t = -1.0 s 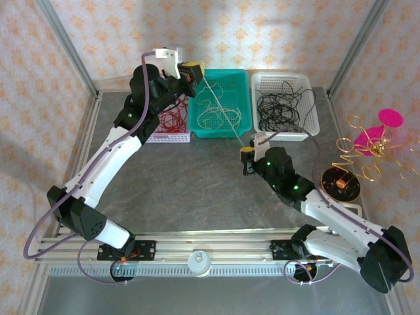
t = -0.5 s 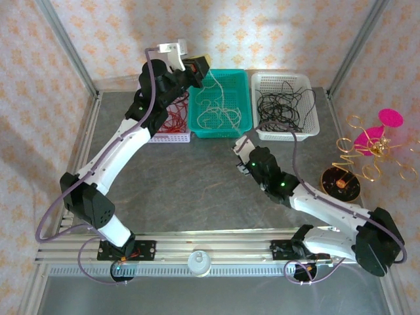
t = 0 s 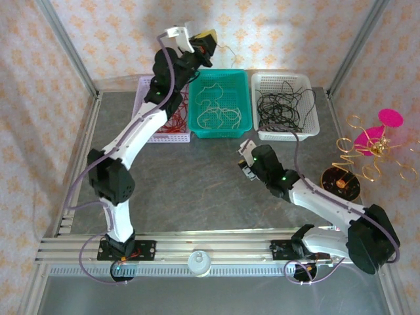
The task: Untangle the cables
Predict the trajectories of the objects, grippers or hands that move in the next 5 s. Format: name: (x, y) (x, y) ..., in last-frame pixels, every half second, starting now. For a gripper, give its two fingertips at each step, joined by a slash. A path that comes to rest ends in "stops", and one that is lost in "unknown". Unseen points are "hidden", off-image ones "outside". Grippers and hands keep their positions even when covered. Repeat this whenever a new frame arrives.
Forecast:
white cable: (232, 66) (227, 87) (223, 108) (222, 110) stops
robot's left gripper: (211, 32)/(211, 32) (219, 62)/(219, 62) (212, 100)/(218, 99) (207, 94)/(218, 93) (188, 131)/(198, 131) (135, 141)/(155, 135) (104, 154)/(127, 147) (116, 150)/(138, 145) (120, 146)/(143, 143) stops
robot's right gripper: (243, 161)/(252, 154) (264, 144)/(275, 141) (286, 142)/(297, 143) (293, 154)/(309, 159) (292, 147)/(308, 151) (288, 142)/(310, 148) stops

